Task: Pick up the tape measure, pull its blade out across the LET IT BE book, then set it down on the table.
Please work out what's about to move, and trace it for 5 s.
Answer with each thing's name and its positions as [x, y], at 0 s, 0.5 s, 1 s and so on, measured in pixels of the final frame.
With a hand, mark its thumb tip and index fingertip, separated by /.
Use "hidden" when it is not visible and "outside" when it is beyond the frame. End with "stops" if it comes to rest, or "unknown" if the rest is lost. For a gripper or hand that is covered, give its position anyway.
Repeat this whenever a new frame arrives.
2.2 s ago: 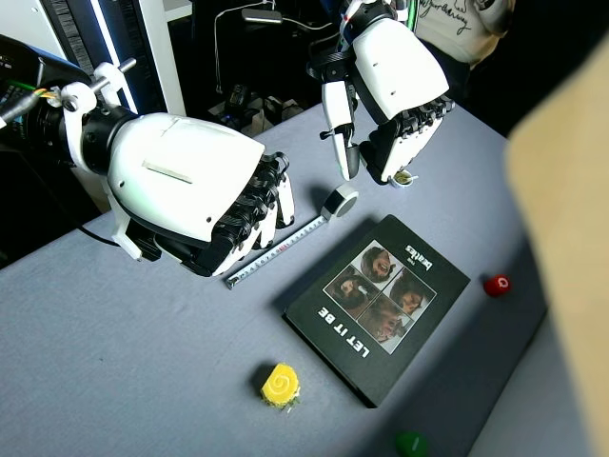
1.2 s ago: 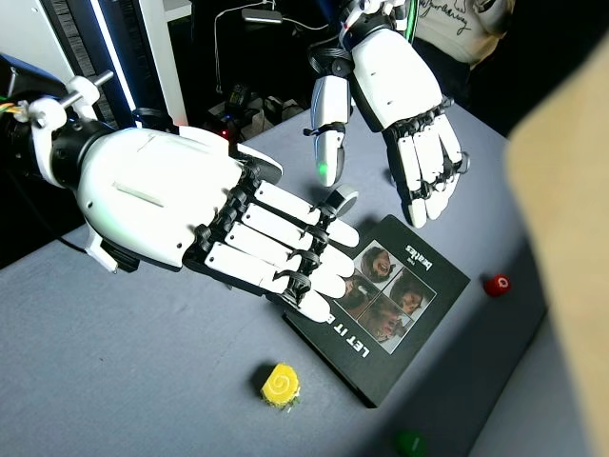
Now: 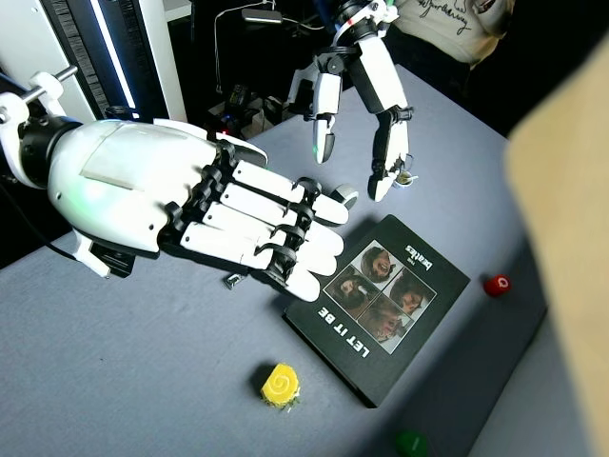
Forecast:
left robot hand: [265, 162]/[345, 217] [267, 158]/[347, 212] [269, 156]/[349, 209] [270, 155]/[351, 205] [270, 153]/[352, 202] [270, 152]/[353, 200] [270, 152]/[352, 201] [271, 149]/[354, 200] [272, 148]/[356, 197] [275, 145]/[358, 194] [276, 143]/[361, 190]
right robot hand: [321, 161]/[375, 199] [343, 158]/[400, 186] [333, 171]/[384, 197] [323, 183]/[368, 208] [323, 189]/[365, 212] [330, 188]/[371, 211] [335, 185]/[378, 208] [344, 179]/[388, 202] [329, 189]/[371, 210] stops

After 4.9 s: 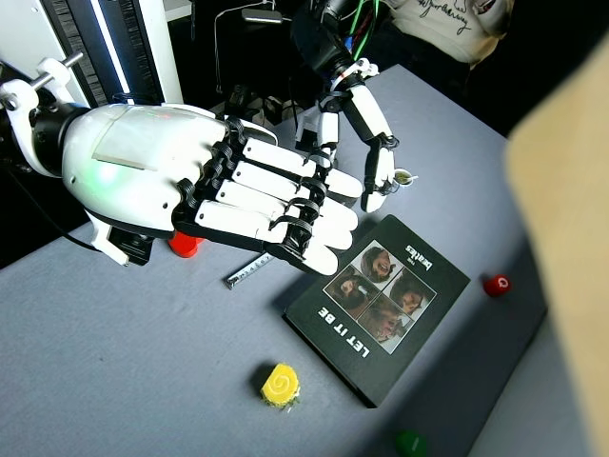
silver tape measure: [339, 203] [339, 203] [339, 203] [339, 203] [339, 203] [339, 203] [337, 202] [333, 201] [352, 201] [386, 202] [405, 203]
left robot hand: [276, 143]/[361, 190] [276, 142]/[361, 189] [276, 141]/[361, 188] [277, 140]/[362, 188] [277, 139]/[362, 187] [278, 138]/[363, 185] [277, 138]/[362, 186] [275, 140]/[360, 188] [272, 161]/[360, 206] [271, 192]/[361, 232] [284, 216]/[352, 255]
right robot hand: [325, 191]/[367, 211] [332, 192]/[371, 211] [334, 192]/[372, 209] [329, 192]/[365, 208] [323, 195]/[355, 209] [323, 197]/[351, 209] [322, 197]/[348, 209] [320, 196]/[344, 210] [340, 195]/[363, 213] [376, 196]/[398, 218] [393, 197]/[416, 219]

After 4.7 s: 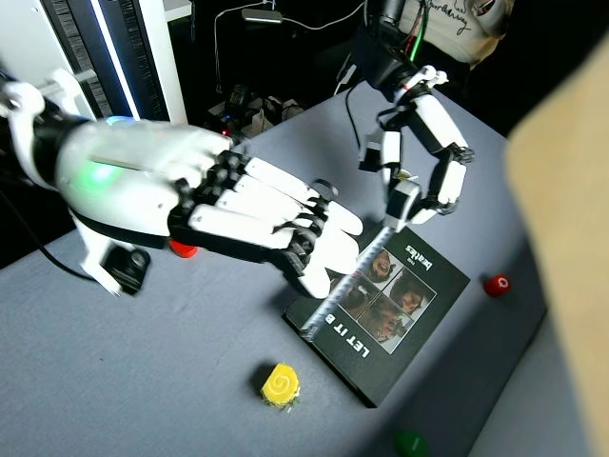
silver tape measure: [402, 204] [408, 203] [425, 205] [434, 204] [443, 202] [448, 201] [442, 202] [437, 202] stops
left robot hand: [281, 197]/[360, 229] [287, 228]/[346, 272] [305, 260]/[356, 300] [346, 283]/[392, 310] [360, 290]/[402, 313] [365, 298]/[404, 320] [364, 305]/[401, 324] [351, 285]/[389, 307] [346, 284]/[383, 307] [348, 283]/[385, 306] [351, 281]/[389, 304]
right robot hand: [390, 197]/[413, 219] [396, 196]/[419, 219] [412, 198]/[436, 222] [420, 199]/[445, 222] [428, 198]/[455, 220] [432, 197]/[460, 218] [426, 198]/[453, 220] [423, 198]/[449, 220] stops

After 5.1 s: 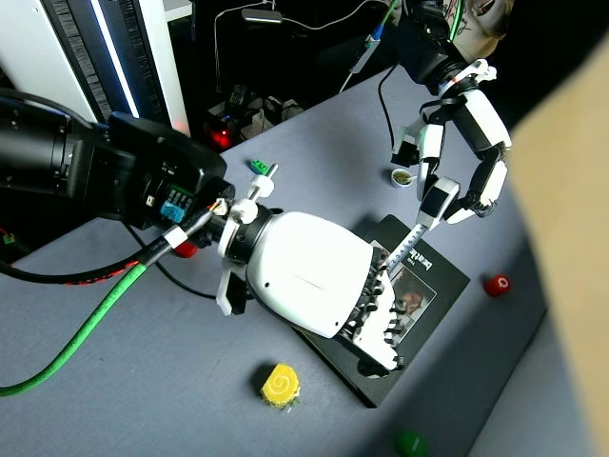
left robot hand: [351, 281]/[389, 304] [347, 286]/[386, 308] [344, 292]/[381, 313] [349, 292]/[383, 312] [358, 294]/[388, 314] [367, 297]/[392, 317] [367, 297]/[391, 317] [341, 313]/[364, 335] [319, 332]/[344, 358] [299, 351]/[326, 380] [282, 368]/[311, 400]

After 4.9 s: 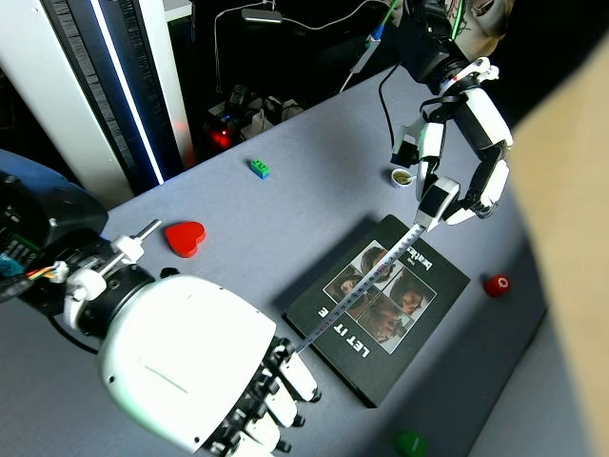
silver tape measure: [437, 203] [437, 202] [437, 202] [437, 202] [438, 201] [440, 201] [446, 202] [463, 206] [467, 207] stops
left robot hand: [284, 367]/[312, 398] [275, 376]/[306, 408] [265, 388]/[297, 422] [261, 395]/[293, 431] [259, 395]/[291, 431] [254, 400]/[287, 441] [277, 295]/[346, 364] [282, 184]/[369, 262] [276, 146]/[363, 222] stops
right robot hand: [422, 198]/[447, 221] [422, 198]/[448, 220] [422, 198]/[448, 220] [422, 198]/[448, 220] [422, 197]/[449, 219] [424, 197]/[451, 219] [431, 198]/[457, 220] [446, 200]/[473, 223] [451, 201]/[476, 224] [448, 199]/[471, 222] [454, 200]/[475, 223]

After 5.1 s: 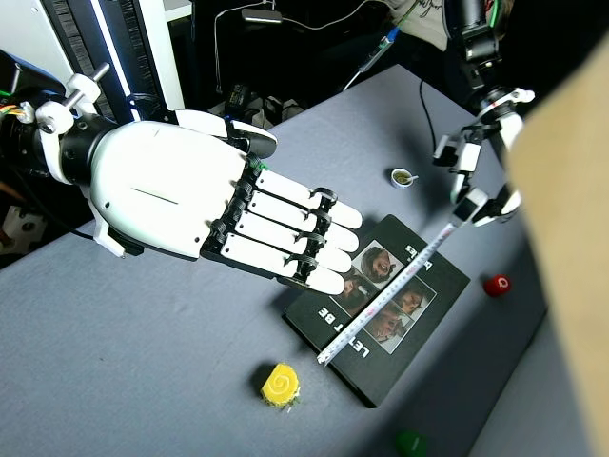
silver tape measure: [469, 207] [482, 207] [476, 207] [474, 208] [479, 205] [499, 202] [481, 185] [426, 164] [412, 170] [398, 177] [387, 182]
right robot hand: [455, 200]/[476, 223] [469, 200]/[490, 223] [462, 201]/[482, 223] [460, 202]/[480, 225] [465, 199]/[486, 223] [483, 195]/[509, 219] [465, 178]/[490, 204] [414, 157]/[433, 183] [401, 164]/[418, 189] [387, 170]/[404, 194] [377, 175]/[392, 199]

